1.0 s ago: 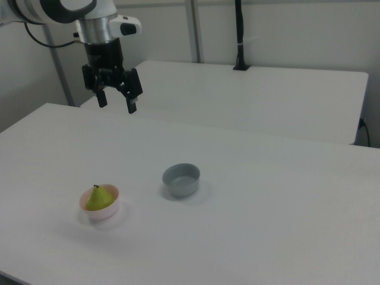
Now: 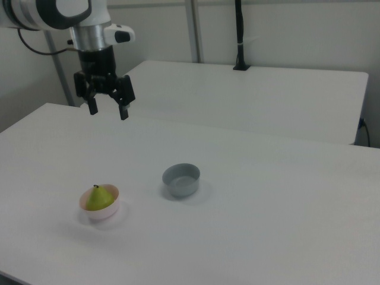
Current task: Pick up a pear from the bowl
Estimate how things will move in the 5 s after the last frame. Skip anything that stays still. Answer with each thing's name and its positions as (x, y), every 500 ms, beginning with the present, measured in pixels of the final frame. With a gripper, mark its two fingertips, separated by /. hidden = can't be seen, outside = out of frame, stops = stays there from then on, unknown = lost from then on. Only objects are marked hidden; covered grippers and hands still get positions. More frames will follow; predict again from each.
green pear: (99, 199) (99, 199) (99, 199) (99, 199) (99, 199) (99, 199) (99, 198) (94, 182) (110, 184) (137, 195) (160, 206)
gripper: (125, 119)/(97, 114) (108, 143)/(80, 141) (105, 173)/(77, 172) (108, 187)/(81, 186) (110, 195)/(86, 195) (110, 200)/(89, 200) (110, 200)/(89, 200) (104, 186)/(83, 186) (100, 161)/(78, 161) (147, 180)/(124, 177) (172, 209)/(150, 206)

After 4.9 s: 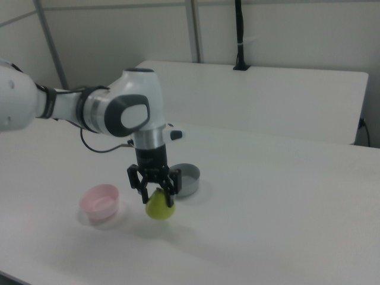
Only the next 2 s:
green pear: (160, 205) (163, 211) (167, 218) stops
gripper: (170, 206)/(148, 203) (178, 217)/(155, 214) (183, 195)/(154, 192) (160, 133)/(133, 131) (127, 108)/(103, 105)

